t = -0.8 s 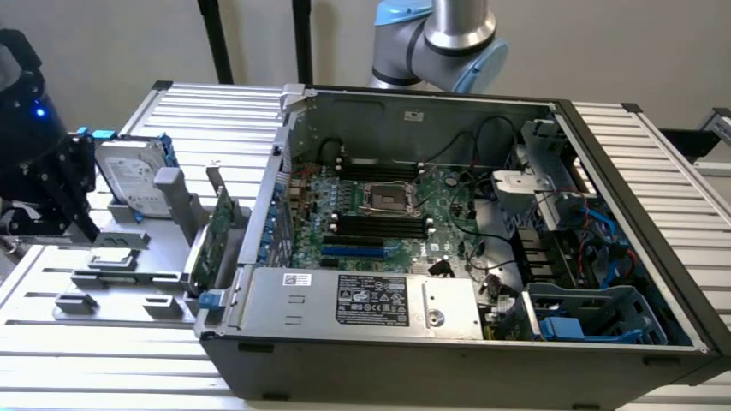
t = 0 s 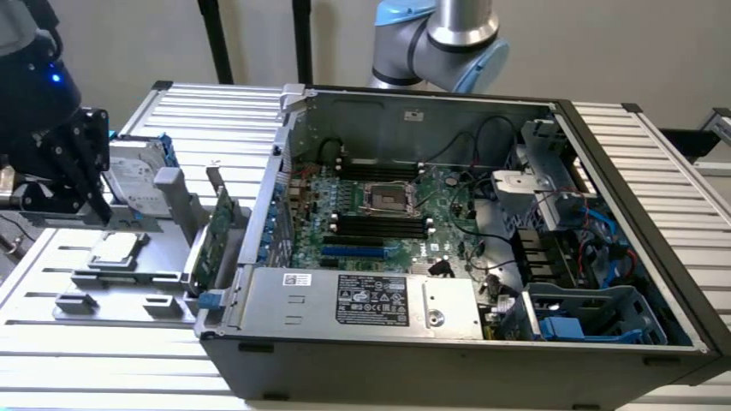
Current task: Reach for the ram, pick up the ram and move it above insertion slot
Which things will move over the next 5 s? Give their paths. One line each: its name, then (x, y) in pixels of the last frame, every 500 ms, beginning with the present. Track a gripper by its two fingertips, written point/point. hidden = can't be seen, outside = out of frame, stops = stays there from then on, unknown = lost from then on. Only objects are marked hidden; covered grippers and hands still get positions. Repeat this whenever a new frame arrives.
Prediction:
green RAM module: (90, 221) (100, 209) (109, 197) (121, 187) (136, 181) (156, 177) (178, 175) (201, 173) (224, 172) (247, 170) (263, 164)
gripper: (100, 215)/(99, 217) (111, 203)/(109, 205) (121, 189)/(120, 192) (135, 180)/(133, 182) (150, 173)/(149, 175) (169, 169)/(168, 171) (191, 167)/(190, 169) (214, 165)/(214, 167) (237, 164)/(236, 166) (258, 162)/(258, 164) (274, 157)/(273, 159)

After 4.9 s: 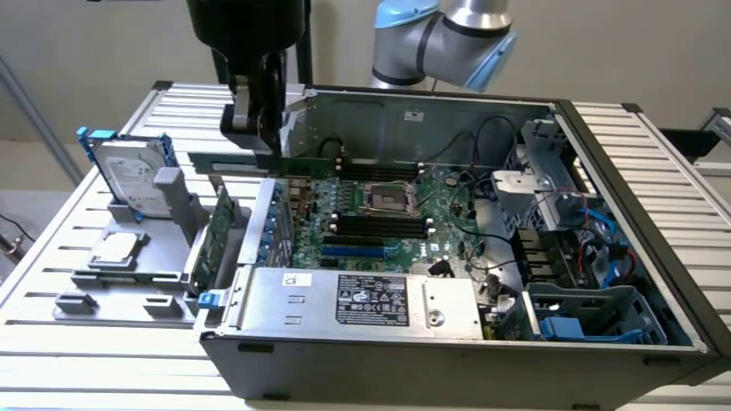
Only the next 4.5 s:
green RAM module: (262, 166) (271, 156) (284, 150) (298, 145) (314, 143) (329, 142) (344, 141) (357, 137) (367, 134) (375, 131)
gripper: (272, 159)/(271, 161) (283, 150)/(282, 152) (294, 142)/(294, 144) (309, 139)/(309, 141) (324, 139)/(324, 140) (338, 136)/(338, 138) (355, 136)/(355, 137) (368, 134)/(368, 135) (377, 129)/(377, 131) (384, 127)/(384, 129)

